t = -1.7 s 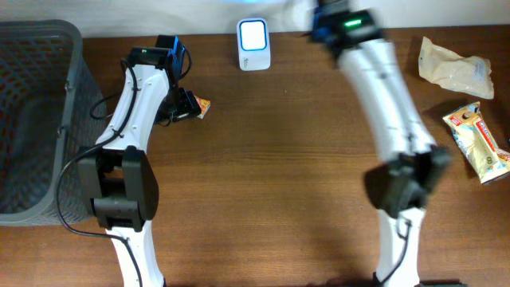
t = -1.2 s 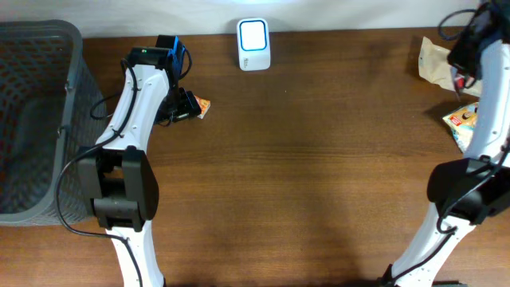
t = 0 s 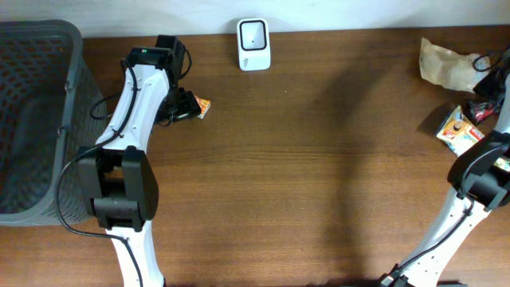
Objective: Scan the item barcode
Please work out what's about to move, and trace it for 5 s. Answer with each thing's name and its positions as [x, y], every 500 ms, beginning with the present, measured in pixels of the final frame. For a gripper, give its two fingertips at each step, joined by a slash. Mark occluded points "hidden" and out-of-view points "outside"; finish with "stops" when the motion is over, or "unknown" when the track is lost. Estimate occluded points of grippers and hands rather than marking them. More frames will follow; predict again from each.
small orange tissue pack: [198, 106] [198, 106] [199, 106] [199, 108] [200, 109] [208, 112] [226, 118] [250, 128] [269, 136] stops
robot's left gripper: [152, 131]/[188, 118] [152, 131]/[188, 118] [154, 130]/[189, 117] [171, 121]/[201, 107] [194, 96]/[212, 84] [190, 109]/[205, 96] [244, 124]/[250, 123] [283, 127]/[290, 128] [171, 93]/[210, 90] stops
robot's right gripper: [490, 97]/outside [455, 49]/[483, 71] [339, 48]/[372, 59] [334, 49]/[367, 59] [334, 49]/[367, 59] [334, 49]/[367, 59] [334, 49]/[367, 59] [334, 49]/[368, 59] [334, 46]/[367, 57] [270, 118]/[301, 115] [261, 133]/[280, 130]

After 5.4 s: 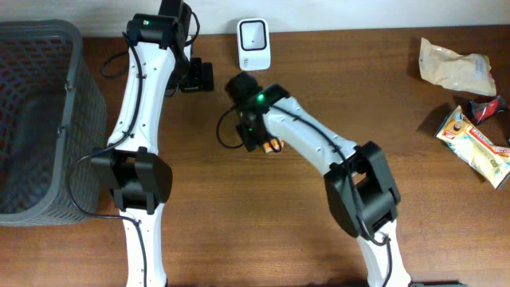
small orange tissue pack: [269, 136] hidden [276, 131] [284, 137] [295, 144] [301, 149] [301, 149] [299, 141] [290, 127] [275, 123] [259, 127]
robot's right gripper: [252, 141]/[269, 133] [266, 142]/[275, 138] [273, 138]/[273, 138] [270, 142]/[271, 142] [323, 150]/[328, 153] [309, 141]/[328, 145] [301, 149]/[316, 150] [302, 151]/[302, 151] [299, 125]/[299, 125] [273, 128]/[273, 128] [263, 128]/[263, 128]

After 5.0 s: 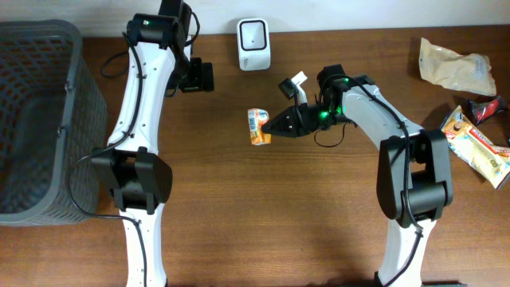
small orange tissue pack: [259, 127] [261, 125] [261, 125] [261, 126] [261, 126] hidden hidden hidden hidden [265, 25] [267, 26]
robot's right gripper: [263, 128]/[263, 128] [265, 126]/[265, 126] [265, 126]/[265, 126] [265, 126]/[265, 126] [280, 133]/[280, 133] [329, 122]/[329, 122] [292, 34]/[292, 34] [270, 31]/[270, 30] [268, 36]/[268, 36] [267, 30]/[268, 29] [267, 38]/[267, 38]

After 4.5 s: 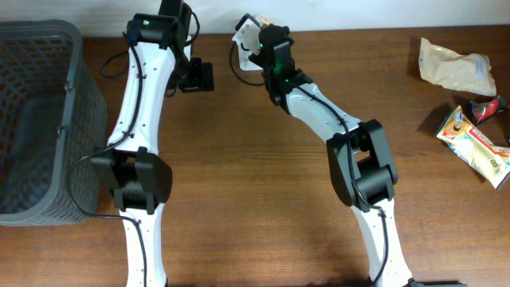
small orange tissue pack: [265, 25] [267, 26] [269, 27] hidden hidden hidden hidden [490, 129] [494, 127] stops
robot's right gripper: [267, 30]/[268, 29] [267, 38]/[267, 38] [272, 32]/[272, 32] [311, 24]/[312, 24] [482, 74]/[483, 74] [506, 96]/outside [487, 85]/outside [430, 89]/[478, 114] [393, 190]/[447, 202] [392, 204]/[445, 215] [375, 182]/[427, 181]

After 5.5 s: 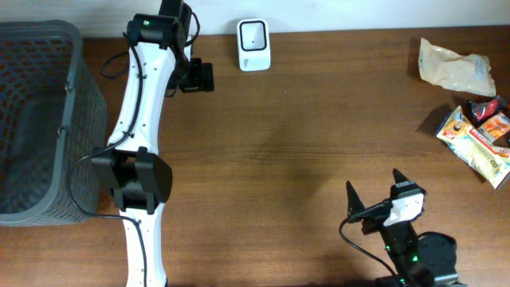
robot's left gripper: [169, 94]/[208, 90] [170, 94]/[208, 90] [170, 94]/[208, 90] [170, 94]/[208, 90] [170, 94]/[208, 90] [170, 94]/[208, 90] [170, 94]/[208, 90] [169, 99]/[207, 95] [166, 82]/[207, 78] [158, 118]/[199, 117] [137, 172]/[182, 172]
robot's right gripper: [344, 183]/[386, 171] [342, 179]/[383, 168] [348, 178]/[390, 170] [358, 174]/[401, 172] stops

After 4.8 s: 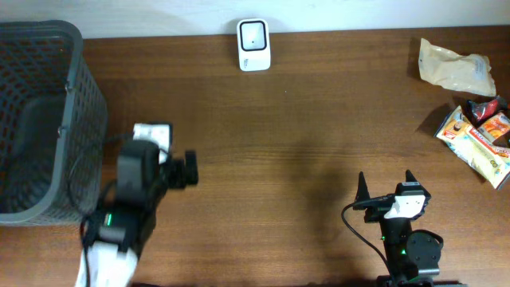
robot's left gripper: [148, 155]/[190, 154] [128, 181]/[175, 180] [126, 184]/[170, 182] [125, 176]/[169, 174] [131, 181]/[175, 181] [123, 184]/[166, 179] stops

